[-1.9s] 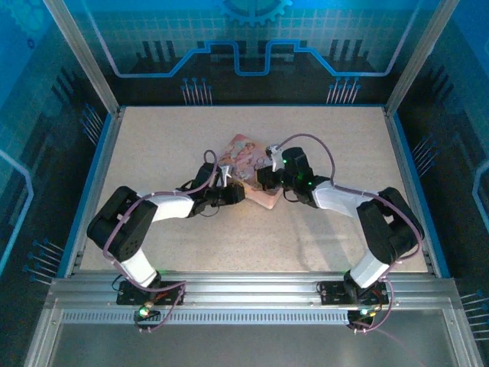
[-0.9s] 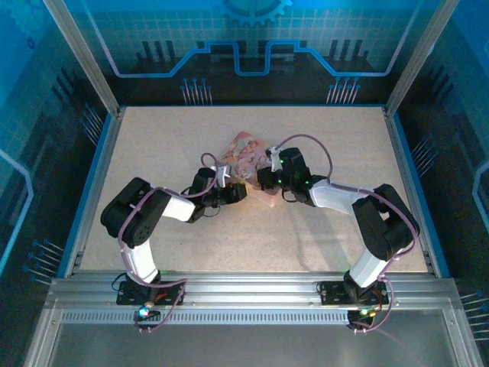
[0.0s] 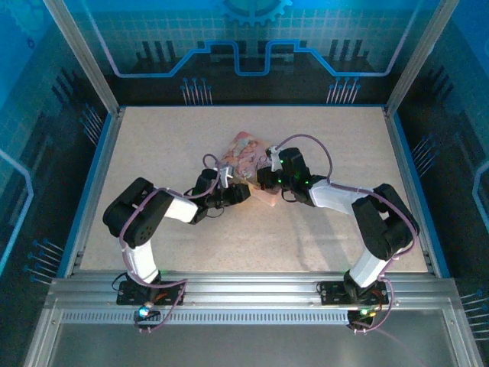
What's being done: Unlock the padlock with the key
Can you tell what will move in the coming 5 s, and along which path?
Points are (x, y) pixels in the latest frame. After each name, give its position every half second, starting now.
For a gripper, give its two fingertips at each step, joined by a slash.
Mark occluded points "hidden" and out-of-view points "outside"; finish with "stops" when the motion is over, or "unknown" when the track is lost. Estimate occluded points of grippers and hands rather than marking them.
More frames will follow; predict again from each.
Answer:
robot's right gripper: (258, 174)/(258, 174) (259, 175)/(259, 175) (266, 200)/(266, 200) (260, 206)/(260, 206) (258, 196)/(258, 196) (260, 197)/(260, 197) (258, 201)/(258, 200) (257, 198)/(257, 198) stops

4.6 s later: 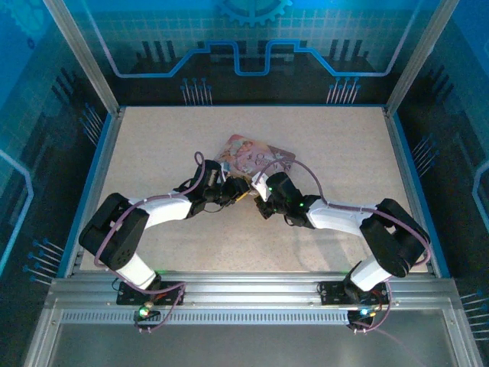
small silver key: (255, 194) (255, 194) (255, 194) (255, 194) (255, 193) hidden hidden (252, 196) (250, 197) (247, 198) (246, 199)
robot's left gripper: (246, 192)/(250, 189) (246, 192)/(250, 189) (247, 192)/(250, 189) (247, 192)/(250, 189) (247, 192)/(250, 189) (247, 191)/(251, 188) (248, 190)/(251, 187) (245, 195)/(254, 187) (230, 199)/(236, 189) (235, 202)/(238, 192) (239, 201)/(240, 193)
robot's right gripper: (258, 197)/(258, 197) (258, 196)/(258, 196) (258, 196)/(258, 196) (258, 196)/(258, 196) (257, 196)/(257, 196) (255, 193)/(255, 193) (254, 191)/(254, 191) (254, 195)/(254, 195) (250, 198)/(250, 198) stops

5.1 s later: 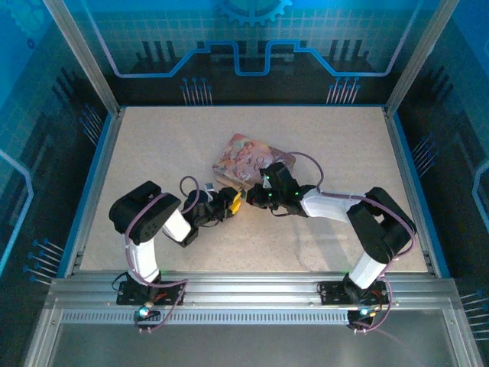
robot's left gripper: (240, 201)/(240, 193) (243, 197)/(244, 190) (243, 194)/(244, 191) (240, 195)/(241, 189) (239, 193)/(239, 191) stops
robot's right gripper: (247, 199)/(247, 199) (246, 199)/(246, 199) (246, 198)/(246, 199) (245, 199)/(245, 199) (242, 199)/(247, 200) (249, 197)/(261, 189) (249, 213)/(252, 196) (244, 205)/(245, 196) (244, 200)/(244, 195) (243, 197)/(243, 196) (242, 195)/(242, 195)

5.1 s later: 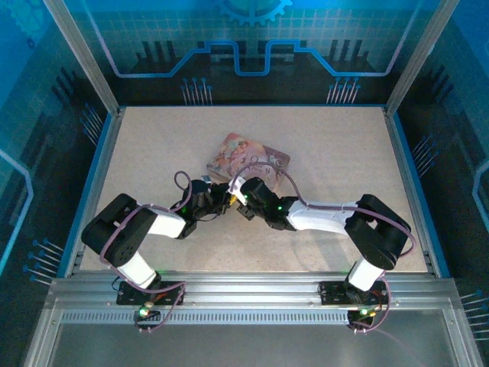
pink illustrated tin box: (248, 164) (250, 164) (251, 167) (251, 172) (250, 177) (249, 183) (250, 185) (248, 184) (244, 180) stops
small blue padlock: hidden hidden (250, 197) (253, 201) (257, 206) (261, 211) (258, 215) (257, 213) (259, 204) stops
small silver key: hidden hidden (252, 203) (255, 208) (260, 213) (264, 219) (257, 221) (253, 218) (254, 210) stops
robot's left gripper: (236, 192)/(237, 189) (214, 190)/(221, 177) (198, 157)/(214, 145) (214, 161)/(230, 152) (214, 168)/(227, 161) (210, 187)/(222, 178) (210, 192)/(222, 182) stops
robot's right gripper: (242, 196)/(242, 196) (248, 200)/(248, 200) (254, 205)/(254, 205) (255, 206)/(255, 206) (259, 208)/(259, 208) (266, 220)/(266, 220) (271, 221)/(282, 219) (266, 194)/(277, 192) (265, 199)/(274, 197) (257, 198)/(264, 197) (255, 199)/(262, 198)

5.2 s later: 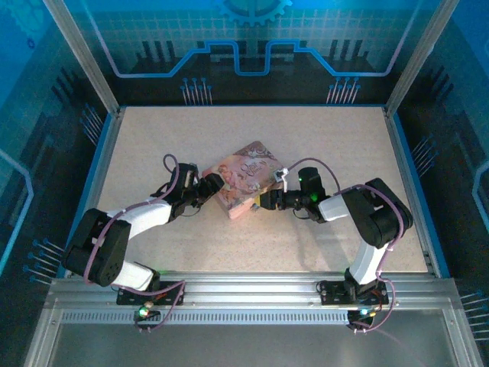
pink illustrated tin box: (244, 180) (244, 181) (244, 181) (245, 181) (245, 181) (247, 180) (245, 179) (245, 178) (242, 174) (240, 168) (240, 168)
small blue padlock: (256, 206) (256, 207) (257, 208) (259, 208) (262, 208) (265, 206) (263, 203) (269, 197) (277, 205) (281, 223) (282, 229)
small silver key: (252, 209) (251, 212) (251, 212) (254, 213) (258, 214) (261, 211) (258, 209) (264, 203) (272, 211) (277, 229) (277, 234)
robot's left gripper: (209, 194)/(221, 183) (210, 194)/(222, 183) (210, 194)/(222, 183) (209, 194)/(221, 183) (209, 194)/(221, 183) (209, 197)/(222, 186) (209, 197)/(222, 186) (209, 198)/(222, 186) (203, 192)/(217, 180) (197, 169)/(214, 158) (171, 161)/(191, 150)
robot's right gripper: (255, 200)/(261, 199) (257, 202)/(261, 202) (259, 204)/(261, 203) (261, 204)/(261, 204) (266, 202)/(266, 202) (270, 200)/(270, 200) (268, 198)/(268, 198) (275, 191)/(275, 191) (283, 191)/(283, 191) (285, 222)/(286, 222) (295, 198)/(308, 199)

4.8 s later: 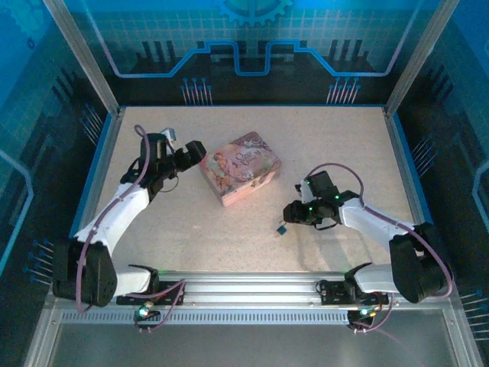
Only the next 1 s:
robot's left gripper: (184, 160)/(202, 149) (149, 174)/(172, 162) (155, 179)/(180, 175)
robot's right gripper: (285, 217)/(292, 218) (318, 179)/(346, 180) (317, 180)/(343, 177)

